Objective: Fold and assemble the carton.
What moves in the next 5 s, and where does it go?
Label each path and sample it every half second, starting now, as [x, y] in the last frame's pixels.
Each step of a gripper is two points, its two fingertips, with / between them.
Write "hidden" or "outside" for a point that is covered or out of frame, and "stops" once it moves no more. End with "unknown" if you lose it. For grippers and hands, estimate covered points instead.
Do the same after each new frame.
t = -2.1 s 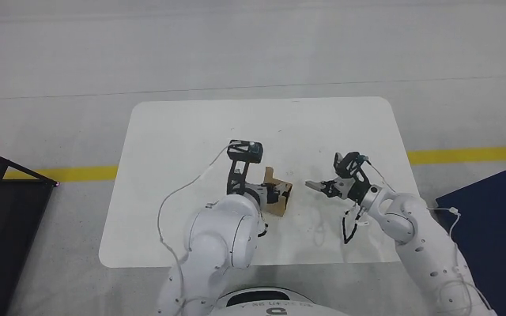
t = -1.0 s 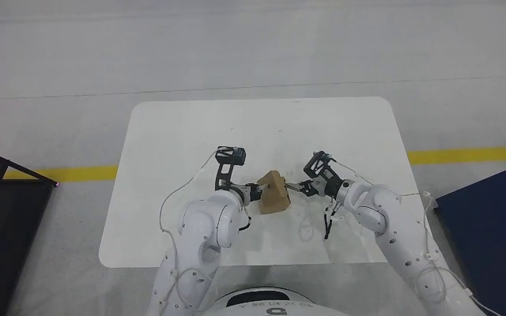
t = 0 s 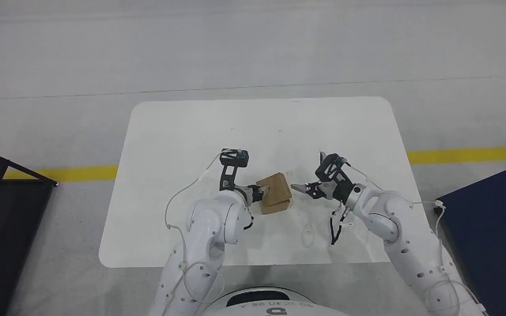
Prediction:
brown cardboard carton: [274, 194] [273, 194] [271, 196] [270, 196] [267, 197] [265, 197] [262, 197] [260, 197] [258, 197] stops
robot's left gripper: [225, 183]/[271, 189] [225, 184]/[271, 189] [225, 184]/[270, 189] [217, 188]/[263, 191] stops
robot's right gripper: [290, 188]/[316, 155] [286, 193]/[311, 159] [284, 196]/[308, 162] [283, 196]/[307, 161] [279, 197]/[303, 161] [278, 197]/[301, 161] [275, 197]/[298, 160] [273, 198]/[296, 162] [271, 199]/[294, 161] [269, 198]/[291, 161] [267, 197]/[290, 159]

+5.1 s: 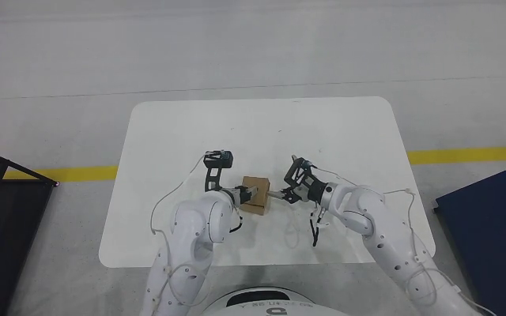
robot's left gripper: [213, 188]/[259, 189] [213, 188]/[259, 189] [211, 187]/[257, 187] [188, 191]/[234, 183] [193, 194]/[238, 188] [201, 199]/[247, 196] [196, 200]/[243, 196] [206, 197]/[252, 196] stops
robot's right gripper: [267, 196]/[289, 159] [266, 196]/[289, 159] [264, 194]/[287, 157] [264, 193]/[286, 156] [265, 194]/[288, 156] [271, 192]/[295, 156] [282, 188]/[308, 153] [276, 196]/[301, 159] stops

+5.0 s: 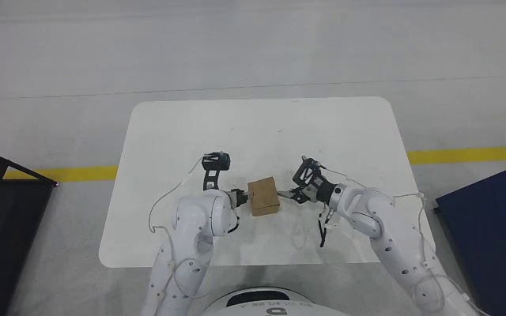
robot's left gripper: [208, 193]/[254, 194] [208, 193]/[254, 194] [208, 193]/[254, 194] [208, 195]/[253, 195] [207, 195]/[253, 195] [207, 195]/[252, 195] [206, 196]/[252, 195] [206, 195]/[252, 194] [205, 193]/[252, 193] [200, 184]/[249, 182] [159, 171]/[213, 157]
robot's right gripper: [276, 196]/[299, 160] [276, 195]/[301, 159] [279, 181]/[307, 148] [269, 185]/[294, 148] [267, 185]/[292, 149] [268, 188]/[293, 153] [268, 188]/[293, 153] [270, 182]/[297, 148] [275, 190]/[303, 159] [275, 183]/[304, 151] [364, 156]/[409, 137]

